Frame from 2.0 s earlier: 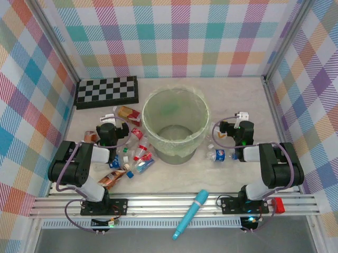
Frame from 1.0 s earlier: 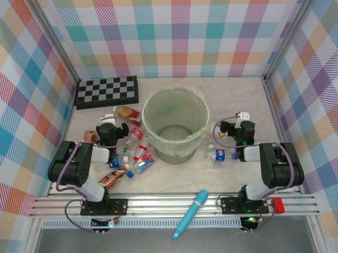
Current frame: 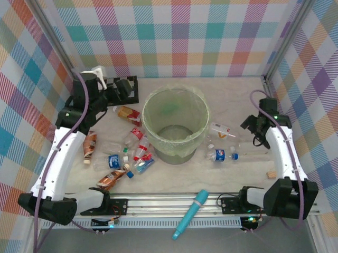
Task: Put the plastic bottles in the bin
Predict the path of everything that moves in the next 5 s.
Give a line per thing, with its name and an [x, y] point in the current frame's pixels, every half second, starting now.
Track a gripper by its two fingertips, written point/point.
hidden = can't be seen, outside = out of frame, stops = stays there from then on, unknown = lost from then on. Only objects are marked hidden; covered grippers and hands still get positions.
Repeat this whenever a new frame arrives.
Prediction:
clear bottle with white cap: [251, 150] [251, 150] [251, 149] [251, 146] [256, 132] [246, 97] [210, 88] [178, 117] [177, 126] [175, 132] [175, 135]
robot's left gripper: [111, 91]/[127, 85] [139, 109]/[153, 106] [144, 115]/[156, 114] [145, 115]/[156, 114] [145, 114]/[157, 113] [145, 114]/[157, 113] [146, 113]/[157, 112] [145, 113]/[156, 111] stops
robot's right gripper: [248, 127]/[265, 141] [249, 137]/[260, 154] [246, 140]/[255, 156] [247, 142]/[254, 153] [255, 130]/[261, 139] [255, 89]/[261, 97] [189, 87]/[198, 91] [171, 120]/[182, 119] [172, 133]/[181, 132] [169, 137]/[184, 135] [165, 114]/[184, 111]

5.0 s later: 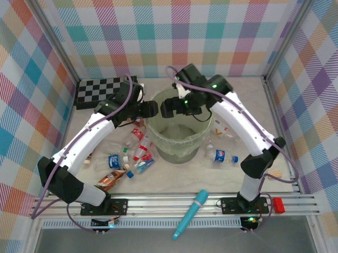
clear water bottle with red label: hidden hidden hidden hidden [206, 105] [209, 100] [214, 90] [219, 77] [204, 82] [177, 110] [178, 122]
robot's right gripper: [165, 114]/[184, 112] [208, 92]/[227, 96] [209, 97]/[223, 104] [198, 99]/[212, 106] [198, 105]/[210, 111] [202, 106]/[211, 110] [208, 89]/[217, 93] [217, 79]/[227, 83] [199, 87]/[210, 88] [173, 119]/[184, 118] [174, 131]/[185, 130]

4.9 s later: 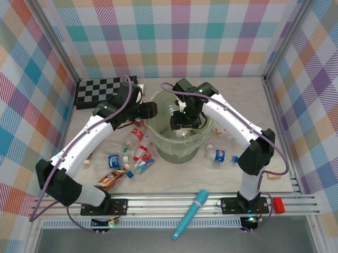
bottle with white and orange label: [223, 130] [223, 130] [223, 130] [223, 130] [223, 130] [223, 130] [223, 131] [223, 131] [224, 130] [228, 114] [216, 92]
robot's right gripper: [175, 130]/[185, 129] [173, 136]/[184, 136] [170, 138]/[186, 139] [168, 120]/[185, 121] [201, 103]/[220, 103] [222, 126]/[238, 131] [220, 129]/[235, 133] [216, 132]/[231, 136] [218, 131]/[230, 135] [222, 114]/[233, 117] [220, 86]/[233, 89]

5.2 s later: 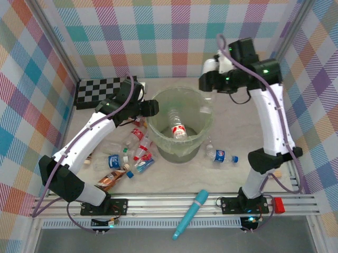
bottle with white and orange label: [208, 84] [185, 108] [184, 120] [185, 125] [183, 126] [179, 124] [182, 126] [185, 125] [187, 123] stops
robot's right gripper: [201, 87]/[213, 88] [172, 114]/[185, 112] [178, 128]/[189, 126] [178, 130]/[190, 129] [177, 134]/[192, 131] [166, 122]/[184, 119] [176, 128]/[187, 126] [174, 129]/[186, 128] [181, 107]/[197, 105] [225, 110]/[239, 116] [205, 113]/[219, 118]

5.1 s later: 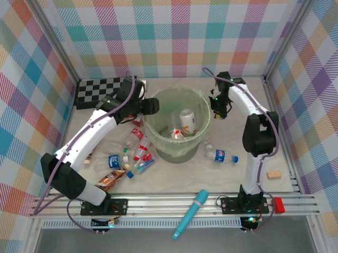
clear bottle with white cap: [205, 135] [205, 135] [208, 139] [211, 142] [210, 141] [216, 126] [226, 106] [205, 94] [196, 101] [189, 114] [185, 123]
robot's right gripper: [200, 112]/[214, 117] [193, 116]/[208, 120] [206, 126]/[220, 130] [208, 124]/[223, 130] [202, 135]/[214, 141] [204, 132]/[213, 136] [222, 102]/[231, 106] [205, 82]/[214, 83] [180, 111]/[188, 108] [181, 120]/[190, 117] [177, 119]/[191, 113]

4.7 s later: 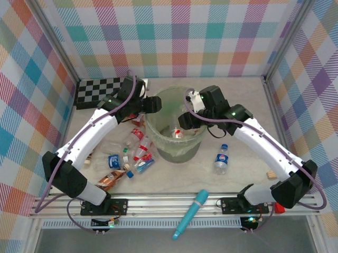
clear bottle with white cap: [186, 119] [185, 125] stops
small Pepsi bottle with blue cap: [222, 160] [222, 160] [222, 160] [222, 160] [222, 160] [222, 160] [222, 160] [220, 158] [223, 144] [228, 105] [198, 91]
robot's right gripper: [181, 121]/[190, 117] [176, 111]/[190, 106] [180, 107]/[191, 103] [227, 118]/[241, 122] [219, 153]/[233, 160] [213, 157]/[228, 165] [211, 157]/[226, 165] [213, 157]/[225, 163] [218, 143]/[228, 147] [230, 102]/[240, 104] [187, 96]/[196, 94]

